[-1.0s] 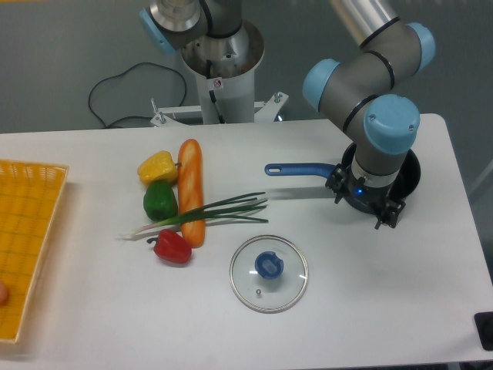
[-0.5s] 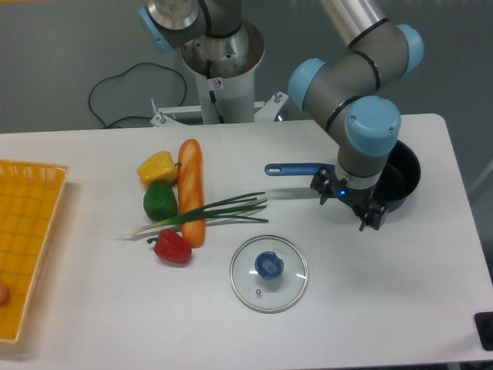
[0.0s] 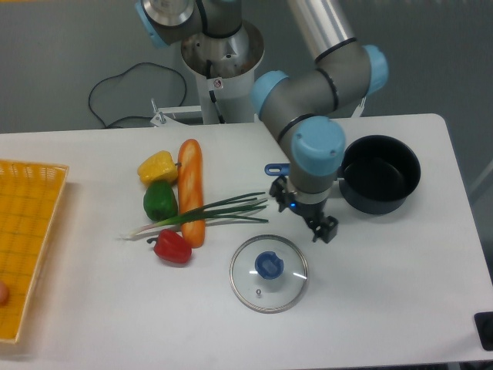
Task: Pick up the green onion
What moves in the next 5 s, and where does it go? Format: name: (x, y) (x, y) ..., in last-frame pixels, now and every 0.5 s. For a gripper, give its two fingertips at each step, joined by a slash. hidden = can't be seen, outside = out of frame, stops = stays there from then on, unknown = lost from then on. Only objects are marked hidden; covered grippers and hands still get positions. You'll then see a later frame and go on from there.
green onion: (206, 214) (206, 214) (206, 214) (206, 214) (206, 214) (206, 214) (206, 214) (206, 214) (207, 217) (215, 223) (223, 229)
red bell pepper: (173, 247) (173, 247) (173, 247) (173, 247) (173, 247) (173, 247) (173, 247) (173, 247) (175, 255) (179, 262) (179, 262)
gripper: (316, 237)/(284, 210) (268, 244)/(241, 213) (238, 241)/(214, 209) (214, 240)/(192, 207) (209, 227)/(190, 196) (206, 229)/(190, 202) (205, 227)/(193, 206) (203, 226)/(195, 213) (202, 224)/(197, 217) (212, 227)/(208, 221) (228, 229)/(223, 224)

